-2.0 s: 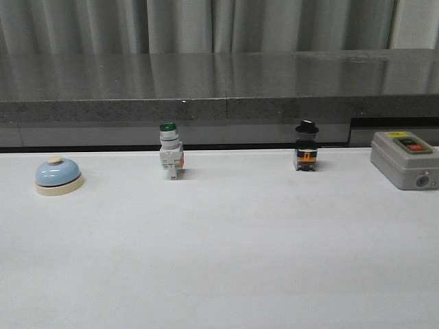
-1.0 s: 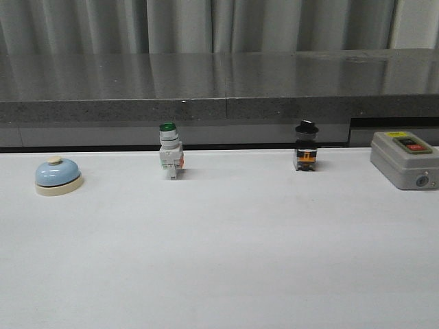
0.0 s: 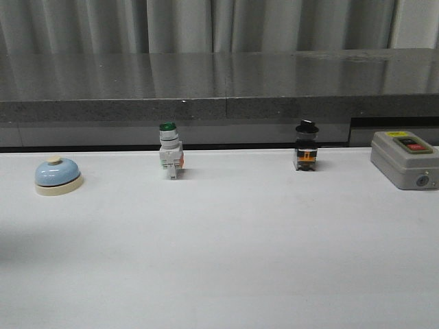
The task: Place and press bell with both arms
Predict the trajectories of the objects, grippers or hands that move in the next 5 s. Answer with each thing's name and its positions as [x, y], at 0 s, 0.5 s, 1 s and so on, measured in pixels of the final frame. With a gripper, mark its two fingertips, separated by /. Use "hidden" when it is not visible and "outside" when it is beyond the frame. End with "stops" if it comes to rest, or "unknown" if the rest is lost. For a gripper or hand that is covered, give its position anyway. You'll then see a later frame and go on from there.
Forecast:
blue call bell with cream base: [59, 177] [59, 177] [59, 177] [57, 177] [58, 161] [109, 84] [214, 127] [221, 199] [224, 208] stops
robot's left gripper: outside [3, 111]/[49, 108] [27, 160]/[69, 159] [36, 178]/[73, 178] [42, 176]/[71, 176] [93, 87]/[122, 88] [197, 121]/[225, 130] [210, 196]/[236, 211] [212, 199]/[243, 216] [223, 148]/[228, 149] [158, 99]/[158, 99]

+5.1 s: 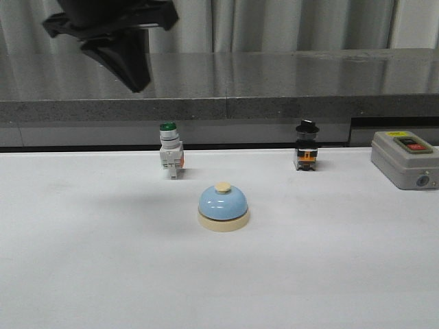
robot's left gripper: [135, 88]/[135, 88] outside outside outside outside outside outside stops

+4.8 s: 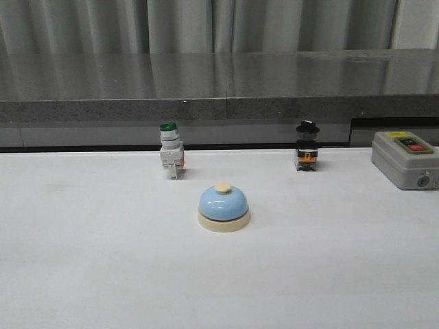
robot's right gripper: outside outside [313, 99]/[313, 99] [226, 145]/[226, 145] [224, 188]/[224, 188] [224, 184]/[224, 184] [287, 105]/[287, 105] [384, 90]/[384, 90] outside outside outside

